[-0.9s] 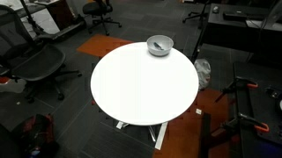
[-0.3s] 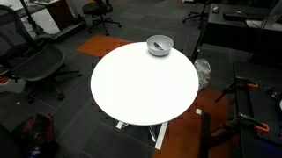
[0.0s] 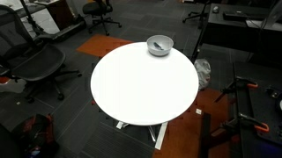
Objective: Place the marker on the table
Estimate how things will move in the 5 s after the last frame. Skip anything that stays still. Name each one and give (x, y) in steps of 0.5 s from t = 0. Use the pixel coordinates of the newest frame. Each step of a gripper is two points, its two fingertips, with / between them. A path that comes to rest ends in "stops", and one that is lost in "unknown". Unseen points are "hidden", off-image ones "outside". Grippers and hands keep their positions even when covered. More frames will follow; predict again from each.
gripper: outside outside (195, 4)/(185, 10) (187, 17)/(177, 22) (180, 27)/(169, 32) (173, 32)/(162, 37) (169, 36)/(157, 40) (167, 39)/(156, 43) (166, 42)/(156, 46) (164, 45)/(156, 48) (160, 47)/(158, 47)

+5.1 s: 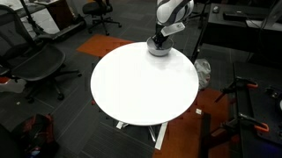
teal marker: (159, 47) (159, 45) (157, 37) (157, 36) (160, 48) (163, 59) (165, 70) (165, 75) (165, 79) (163, 83) (166, 83)
gripper: (160, 47)/(158, 47) (159, 43)/(157, 44) (156, 33)/(154, 34) (155, 33)/(152, 34) (159, 45)/(156, 46) (162, 60)/(160, 62) (163, 67)/(161, 69) (162, 74)/(160, 76) (162, 77)/(160, 79) (162, 78)/(159, 81) (161, 72)/(153, 80)

